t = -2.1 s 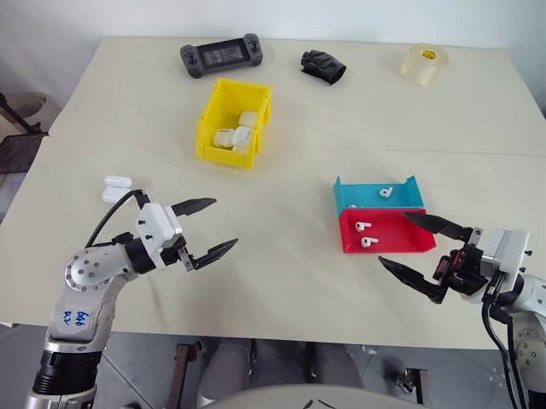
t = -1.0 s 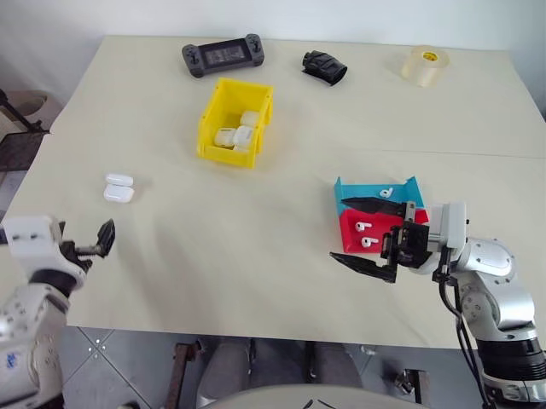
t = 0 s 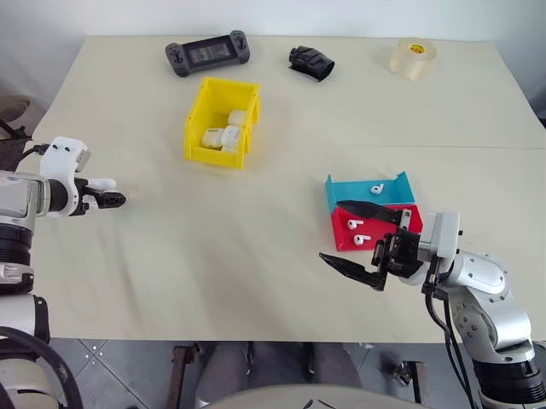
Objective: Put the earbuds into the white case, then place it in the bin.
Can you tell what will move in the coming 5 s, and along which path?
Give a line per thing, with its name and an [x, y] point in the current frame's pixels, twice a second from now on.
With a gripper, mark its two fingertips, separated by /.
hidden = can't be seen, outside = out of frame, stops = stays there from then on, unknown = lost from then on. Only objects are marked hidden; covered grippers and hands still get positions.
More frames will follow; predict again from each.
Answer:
white earbud charging case: [102, 192] [101, 192] [114, 191] [171, 192] [250, 225] [278, 247] [291, 261] [297, 259] stops
left gripper: [113, 188]/[126, 199] [112, 191]/[125, 201] [122, 190]/[134, 202] [169, 185]/[188, 208] [249, 210]/[266, 246] [285, 228]/[290, 271] [303, 240]/[301, 287] [310, 238]/[307, 285] stops
right gripper: [335, 203]/[319, 253] [336, 202]/[318, 251] [340, 205]/[321, 255] [352, 209]/[331, 257] [378, 210]/[355, 255] [388, 225]/[372, 270] [383, 232]/[376, 275] [370, 226]/[365, 267] [365, 228]/[361, 264] [360, 235]/[356, 258] [356, 234]/[353, 252]

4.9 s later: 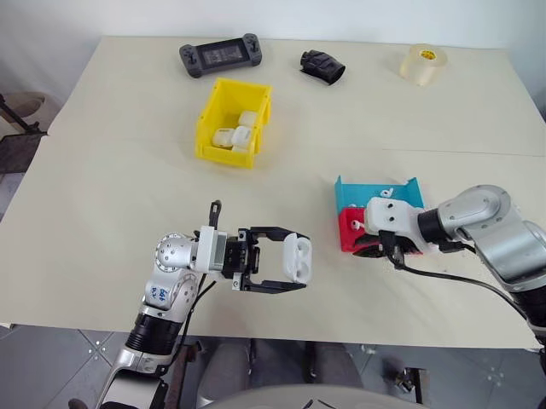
right gripper: [356, 240]/[352, 253] [355, 209]/[356, 247] [352, 208]/[353, 247] [358, 219]/[355, 258] [361, 220]/[356, 258] [368, 221]/[353, 254] [359, 218]/[344, 245] [361, 220]/[347, 241] [362, 223]/[350, 237] [362, 224]/[353, 234] [362, 225]/[355, 232]

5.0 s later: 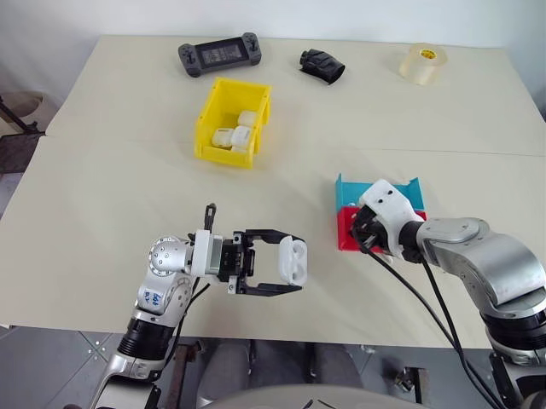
white earbud charging case: [293, 261] [295, 249] [306, 233] [312, 211] [311, 212] [313, 211] [312, 216] [311, 221] [316, 220] [320, 218] [322, 214]
white earbud: [361, 228] [375, 205] [392, 171] [337, 193] [335, 185] [331, 188] [328, 191] [321, 197] [324, 199] [332, 199] [345, 199]
left gripper: [304, 240]/[302, 288] [308, 229]/[306, 277] [321, 214]/[317, 263] [323, 194]/[324, 245] [321, 195]/[321, 245] [322, 193]/[324, 244] [322, 198]/[323, 250] [321, 202]/[321, 254] [325, 200]/[324, 252] [329, 199]/[328, 250] [330, 196]/[329, 245]
right gripper: [362, 225]/[355, 232] [375, 200]/[369, 208] [393, 163]/[383, 173] [339, 182]/[327, 195] [336, 173]/[324, 187] [332, 176]/[320, 190] [329, 178]/[318, 193] [321, 185]/[313, 201] [324, 187]/[317, 203] [332, 188]/[325, 203] [345, 187]/[338, 202]

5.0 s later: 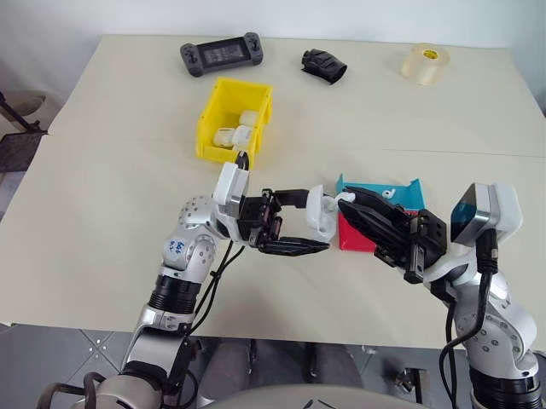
white earbud charging case: [322, 214] [318, 213] [315, 216] [314, 219] [316, 218] [308, 232] [310, 248] [311, 249] [312, 245] [310, 244] [309, 241]
white earbud: [345, 199] [337, 201] [328, 204] [325, 206] [324, 207] [315, 222] [317, 237] [318, 238] [318, 233] [316, 232] [315, 229]
left gripper: [330, 196]/[329, 245] [328, 195]/[327, 245] [324, 199]/[323, 248] [323, 202]/[322, 251] [325, 200]/[324, 250] [321, 214]/[319, 262] [322, 230]/[321, 278] [322, 231]/[324, 279] [322, 226]/[325, 274] [320, 225]/[322, 273] [319, 222]/[322, 269]
right gripper: [345, 187]/[338, 202] [338, 190]/[330, 205] [328, 193]/[320, 209] [325, 196]/[319, 211] [346, 179]/[329, 237] [443, 223]/[420, 262] [413, 166]/[398, 206] [385, 160]/[395, 199] [375, 175]/[390, 206] [381, 177]/[391, 203] [375, 181]/[385, 204]

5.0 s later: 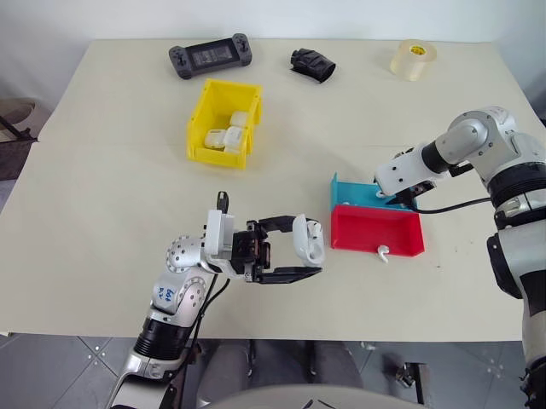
white earbud charging case: [309, 241] [309, 239] [308, 233] [306, 216] [314, 202] [320, 204] [323, 206] [324, 207] [324, 208] [322, 210] [304, 223]
white earbud: [315, 229] [315, 227] [314, 222] [312, 204] [320, 191] [327, 195] [329, 197] [330, 198] [330, 199] [328, 201] [309, 216]
white earbud: [383, 252] [383, 252] [386, 253] [393, 256] [393, 256] [392, 256] hidden hidden hidden hidden [393, 257]
white earbud: [381, 193] [381, 193] [383, 183] [397, 139] [388, 136] [356, 187] [343, 202] [338, 206] [334, 210] [329, 221] [310, 232]
left gripper: [319, 222]/[322, 269] [318, 220]/[322, 267] [317, 215]/[322, 261] [315, 199]/[320, 244] [322, 185]/[326, 231] [326, 187]/[332, 233] [328, 189]/[333, 235] [328, 190]/[334, 236] [328, 191]/[334, 237] [327, 194]/[330, 238] [306, 205]/[306, 242]
right gripper: [375, 181]/[385, 204] [378, 189]/[383, 198] [381, 178]/[384, 189] [397, 133]/[393, 145] [393, 132]/[384, 137] [362, 185]/[353, 189] [349, 199]/[339, 203] [344, 203]/[334, 208] [339, 207]/[329, 213] [335, 211]/[326, 233] [386, 224]/[374, 241]

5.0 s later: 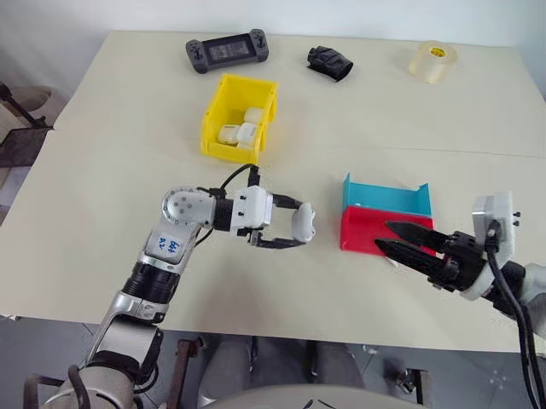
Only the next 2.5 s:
white earbud charging case: [304, 223] [304, 240] [308, 235] [286, 201] [250, 142] [232, 114]
left gripper: [306, 205]/[306, 242] [307, 222]/[305, 259] [311, 217]/[308, 253] [285, 184]/[291, 219] [240, 132]/[262, 156] [217, 107]/[247, 121]
right gripper: [386, 224]/[374, 241] [299, 222]/[297, 227] [319, 234]/[317, 239] [353, 229]/[351, 234] [388, 218]/[375, 233] [414, 206]/[383, 237]

